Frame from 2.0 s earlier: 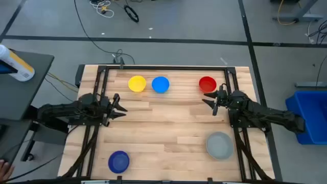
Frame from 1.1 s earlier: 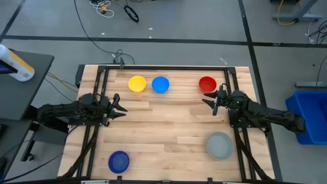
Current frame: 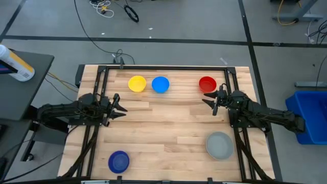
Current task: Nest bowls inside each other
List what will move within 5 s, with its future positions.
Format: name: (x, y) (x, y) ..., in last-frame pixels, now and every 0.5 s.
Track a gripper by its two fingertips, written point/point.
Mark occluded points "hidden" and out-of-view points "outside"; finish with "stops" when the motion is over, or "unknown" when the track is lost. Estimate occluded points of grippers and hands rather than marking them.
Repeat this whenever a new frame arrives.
red bowl: (207, 84) (207, 84) (207, 84) (207, 84) (207, 84) (207, 84) (207, 86) (207, 93) (213, 116) (220, 137) (219, 143)
robot's left gripper: (127, 111)/(126, 115) (128, 108)/(127, 111) (128, 102)/(127, 105) (128, 97)/(128, 100) stops
robot's right gripper: (202, 99)/(203, 94) (202, 99)/(203, 94) (203, 95)/(204, 90) (200, 98)/(202, 94) (201, 91)/(203, 87) (204, 92)/(206, 89) (203, 95)/(204, 94) (200, 99)/(200, 99) (205, 123)/(205, 123) (217, 151)/(217, 151) (217, 154)/(217, 154)

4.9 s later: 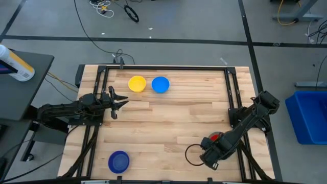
light blue bowl: (160, 85) (160, 85) (160, 85) (160, 85) (160, 85) (160, 85) hidden hidden (192, 108) (211, 134) (219, 143)
robot's right gripper: (216, 154)/(216, 154) (214, 154)/(215, 153) (212, 154)/(215, 149) (203, 139)/(205, 134) (170, 96)/(171, 92) (162, 93)/(162, 88) (161, 95)/(161, 92) (169, 100)/(169, 100) (189, 118)/(189, 118) (207, 143)/(207, 143) (213, 153)/(213, 152)

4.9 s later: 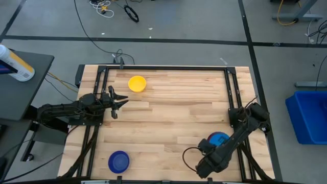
robot's left gripper: (128, 97)/(129, 101) (128, 98)/(129, 101) (128, 98)/(129, 101) (128, 98)/(129, 101) (128, 98)/(129, 101) (128, 98)/(129, 101) (128, 97)/(129, 100) (128, 97)/(129, 100) (131, 94)/(132, 97) (135, 88)/(137, 91) (134, 89)/(136, 93)
robot's right gripper: (214, 151)/(214, 151) (211, 155)/(212, 155) (209, 150)/(212, 146) (194, 139)/(197, 134) (153, 119)/(154, 115) (149, 101)/(149, 97) (138, 99)/(138, 94) (141, 91)/(142, 87) (139, 100)/(139, 96) (146, 98)/(146, 93) (154, 95)/(154, 89)

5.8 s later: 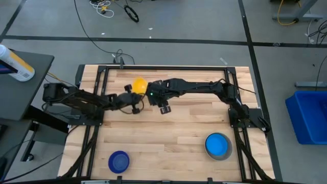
yellow bowl: (141, 86) (148, 92) (155, 97) (162, 98) (165, 95) (174, 92) (187, 91) (203, 99) (216, 131) (217, 142) (216, 144)
robot's left gripper: (143, 96)/(143, 96) (153, 108)/(153, 108) (159, 109)/(159, 109) (158, 112)/(158, 112) (157, 111)/(157, 112) (147, 104)/(148, 110) (133, 98)/(134, 104) stops
robot's right gripper: (158, 102)/(156, 97) (159, 106)/(157, 100) (165, 111)/(163, 105) (167, 108)/(165, 103) (168, 106)/(168, 105) (168, 101)/(168, 101) (172, 95)/(172, 95) (202, 108)/(202, 108) (215, 144)/(215, 144) (216, 154)/(216, 154) (213, 155)/(213, 155)

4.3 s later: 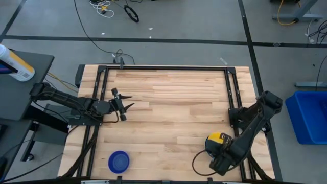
dark blue bowl: (119, 162) (119, 162) (119, 162) (119, 162) (119, 162) (119, 162) (119, 162) (119, 162) (119, 162) (136, 145) (152, 131)
robot's left gripper: (132, 97)/(134, 103) (133, 97)/(134, 103) (133, 97)/(134, 103) (132, 97)/(134, 103) (131, 96)/(133, 102) (129, 96)/(131, 102) (125, 125)/(123, 130) (119, 143)/(117, 149) (119, 147)/(119, 153) (131, 138)/(131, 138) (150, 116)/(150, 116)
robot's right gripper: (214, 152)/(214, 152) (213, 155)/(213, 155) (213, 156)/(213, 155) (212, 151)/(215, 145) (179, 154)/(181, 147) (150, 149)/(150, 144) (156, 148)/(155, 141) (159, 149)/(159, 142) (160, 153)/(160, 146) (162, 157)/(162, 150) (165, 135)/(168, 128)

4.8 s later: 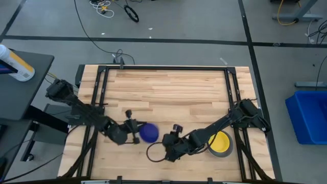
dark blue bowl: (149, 133) (156, 129) (163, 125) (176, 123) (188, 122) (203, 134) (217, 144) (220, 147) (219, 150) (218, 143) (215, 147)
gray bowl: (220, 144) (220, 144) (220, 144) (220, 144) (220, 144) (220, 144) (220, 144) (219, 145) (219, 147) (218, 148) (216, 150)
robot's left gripper: (147, 123)/(147, 123) (156, 117)/(156, 117) (160, 115)/(160, 115) (162, 118)/(162, 119) (150, 110)/(152, 115) (145, 110)/(147, 115) (145, 112)/(147, 116) stops
robot's right gripper: (162, 146)/(164, 139) (164, 124)/(168, 118) (166, 123)/(171, 117) (174, 119)/(174, 119) (186, 116)/(186, 116) (210, 125)/(210, 125) (229, 135)/(230, 135) (224, 143)/(224, 143) (221, 142)/(225, 137) (218, 137)/(223, 132) (219, 137)/(224, 132)

